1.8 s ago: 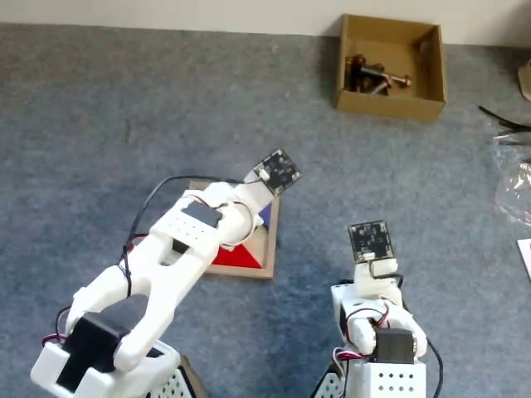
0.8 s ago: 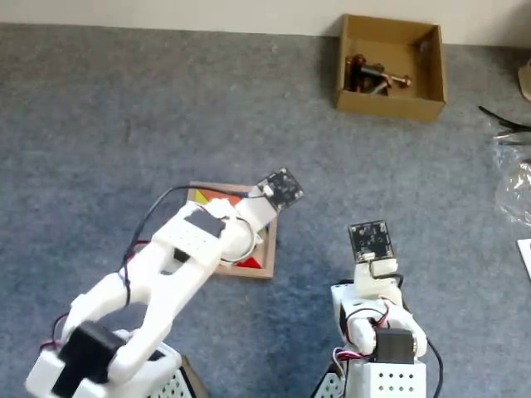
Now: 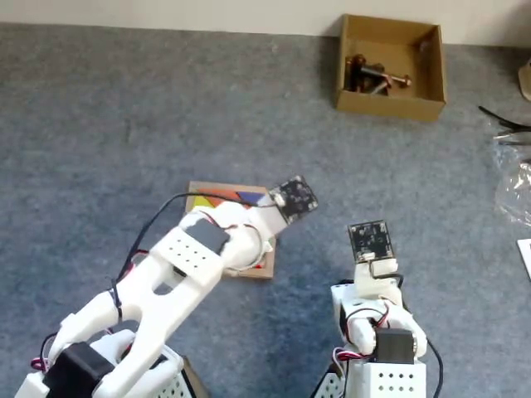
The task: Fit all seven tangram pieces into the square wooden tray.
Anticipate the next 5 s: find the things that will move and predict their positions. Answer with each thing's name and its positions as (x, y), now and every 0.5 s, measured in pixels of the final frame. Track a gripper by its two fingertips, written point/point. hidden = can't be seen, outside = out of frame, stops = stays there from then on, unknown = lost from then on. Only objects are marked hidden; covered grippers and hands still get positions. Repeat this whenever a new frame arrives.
green square piece: hidden hidden hidden hidden (248, 229) (241, 218) (237, 212) hidden (236, 215) (244, 224) (249, 231)
left gripper: (240, 233)/(256, 252) (235, 235)/(251, 256) (238, 237)/(252, 258) (242, 240)/(256, 259) (244, 239)/(258, 258) (238, 228)/(253, 246) (241, 224)/(255, 240) (228, 209)/(242, 224) (217, 203)/(231, 216) (221, 207)/(234, 219) (225, 210)/(238, 222)

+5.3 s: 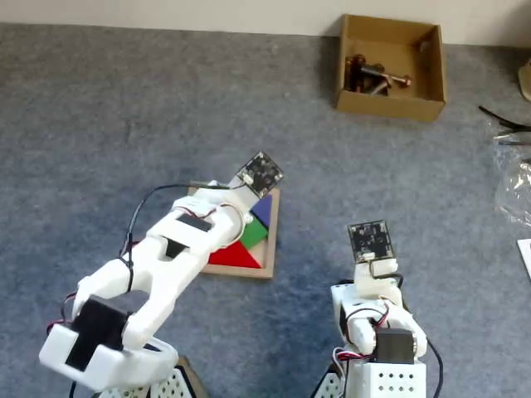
left gripper: (225, 211)/(237, 222) (193, 209)/(209, 218) (161, 245)/(178, 251) (157, 255)/(187, 263) (153, 254)/(190, 261) (148, 253)/(180, 257) (146, 254)/(172, 257) (147, 255)/(173, 258) (152, 255)/(181, 258) (146, 250)/(174, 253) (139, 251)/(169, 252)

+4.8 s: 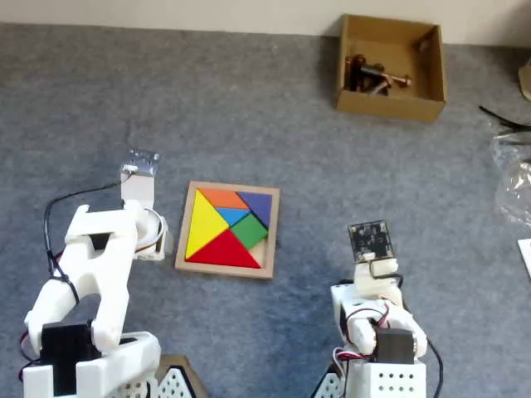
left gripper: (139, 251)/(168, 252) (139, 250)/(169, 253) (139, 249)/(169, 253) (140, 247)/(170, 252) (142, 246)/(172, 251) (139, 245)/(153, 249) (138, 232)/(151, 235) (136, 242)/(149, 245) (133, 251)/(148, 254) (131, 261)/(146, 264) (131, 263)/(146, 264)

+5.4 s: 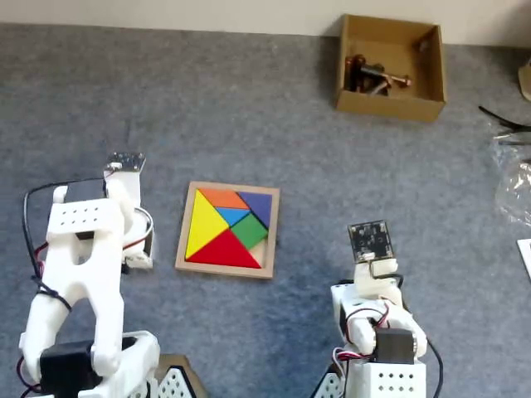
left gripper: (130, 264)/(146, 265) (134, 265)/(173, 268) (131, 260)/(158, 260) (130, 261)/(154, 263) (129, 263)/(150, 265) (129, 260)/(148, 261) (130, 256)/(147, 256) (134, 253)/(150, 254) (138, 238)/(154, 240) (166, 239)/(182, 243) (203, 243)/(216, 252)

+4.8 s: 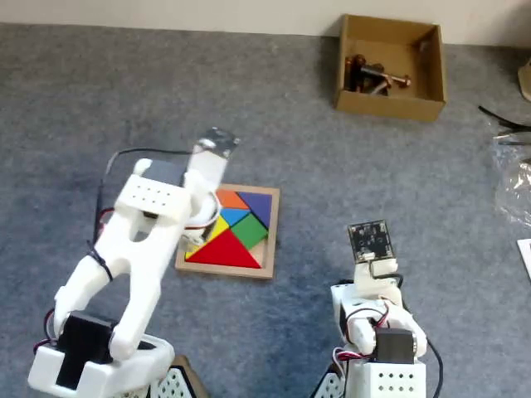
left gripper: (185, 239)/(200, 245) (229, 250)/(239, 262) (233, 249)/(243, 261) (239, 248)/(249, 261) (243, 245)/(253, 258) (244, 241)/(255, 255) (235, 235)/(247, 247) (229, 230)/(241, 241) (222, 223)/(234, 235) (229, 227)/(241, 238) (236, 236)/(247, 248)

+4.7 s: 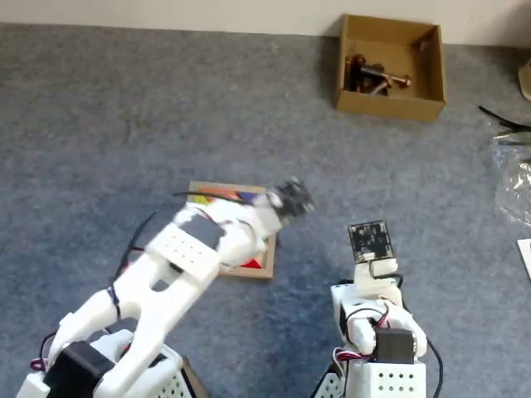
left gripper: (237, 231)/(249, 244) (235, 239)/(246, 251) (232, 246)/(243, 258) (232, 244)/(243, 256) (233, 235)/(244, 247) (227, 230)/(239, 242) (210, 232)/(222, 242) (211, 240)/(223, 250) (213, 248)/(223, 258) (214, 255)/(224, 265) (220, 257)/(230, 267)

